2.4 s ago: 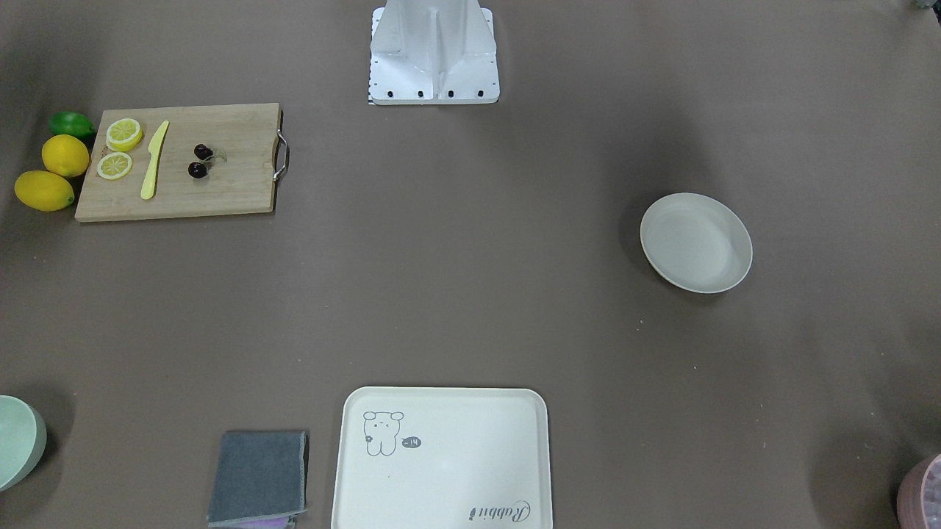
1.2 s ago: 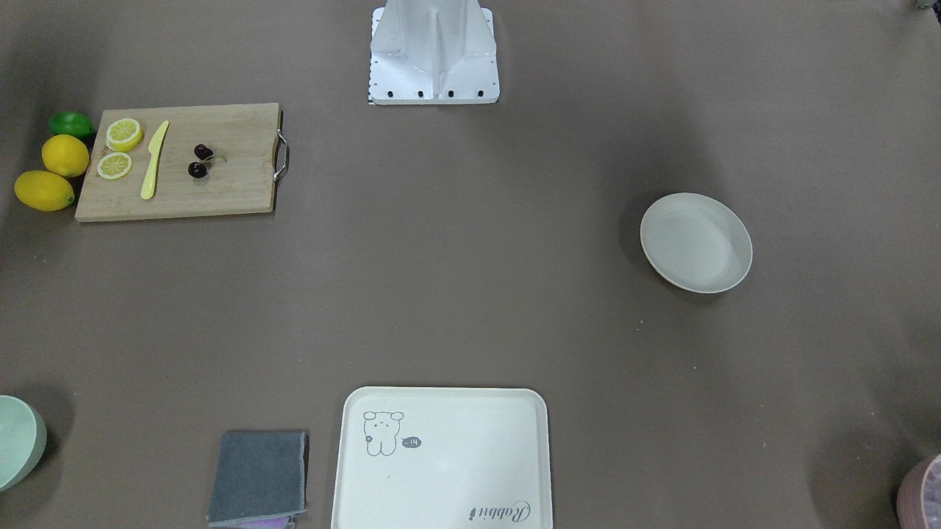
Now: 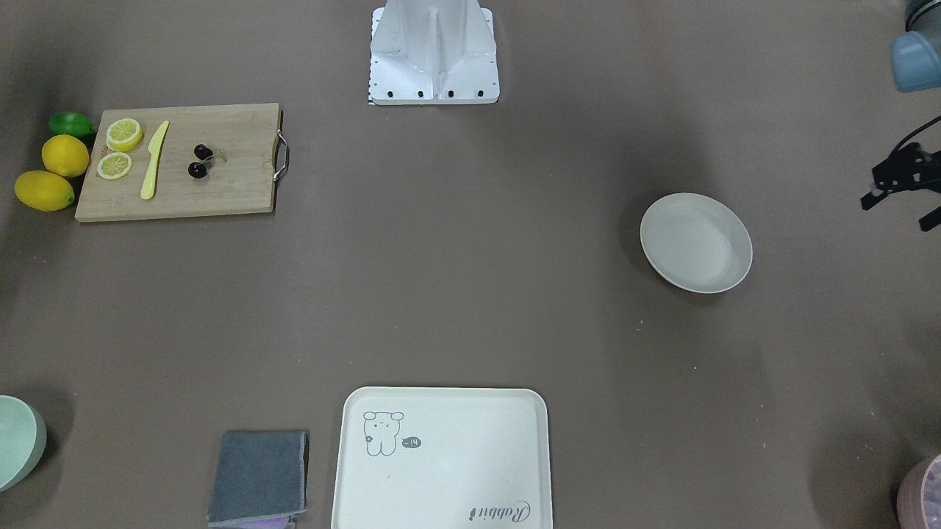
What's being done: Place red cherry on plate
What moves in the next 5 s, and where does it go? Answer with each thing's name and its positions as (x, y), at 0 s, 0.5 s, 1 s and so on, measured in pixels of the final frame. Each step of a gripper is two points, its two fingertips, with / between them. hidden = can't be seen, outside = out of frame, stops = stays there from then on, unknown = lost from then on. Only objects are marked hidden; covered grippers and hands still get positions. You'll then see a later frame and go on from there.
round cream plate: (695, 242) (695, 242) (693, 239) (690, 236) (653, 236) (589, 237) (515, 236) (463, 235) (422, 234) stops
robot's left gripper: (922, 229)/(866, 209) (827, 250)/(781, 230) (777, 257)/(737, 240) (748, 253)/(738, 249) (726, 252)/(723, 251) (638, 249)/(636, 248) (523, 245)/(521, 245) (484, 234)/(477, 233) (526, 247)/(487, 240) (717, 246)/(661, 238) outside
robot's right gripper: outside outside outside outside outside outside outside outside outside outside (68, 191)/(7, 196)

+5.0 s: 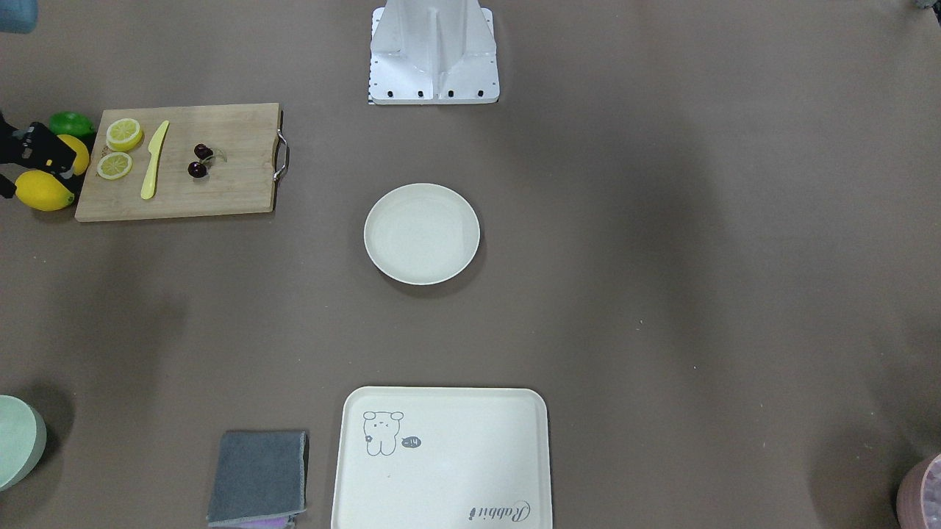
pair of dark red cherries: (201, 160) (201, 160) (201, 160) (201, 160) (200, 161) (198, 161) (200, 162) (210, 161) (221, 160) (283, 182) (347, 205)
robot's right gripper: (77, 190)/(17, 195) (168, 181)/(112, 182) (213, 175)/(162, 170) (203, 178)/(167, 170) (204, 180)/(176, 172) (213, 177)/(186, 169) (198, 180)/(187, 177) (197, 178)/(186, 175) (219, 176)/(208, 173) (313, 182)/(300, 178) (398, 210)/(386, 205)

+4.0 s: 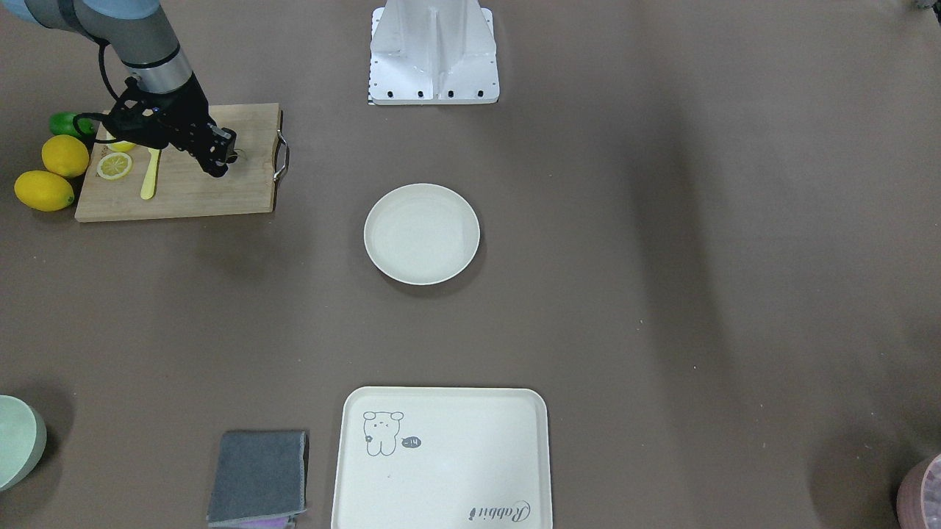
pair of dark red cherries: (222, 160) (287, 183) (352, 206) (408, 226) (402, 224) (396, 222) stops
robot's right gripper: (225, 177)/(213, 174) (319, 183)/(306, 179) (402, 211)/(389, 206) (425, 220)/(388, 206) (351, 221)/(296, 206) (210, 245)/(144, 235) (29, 228)/outside outside outside outside outside

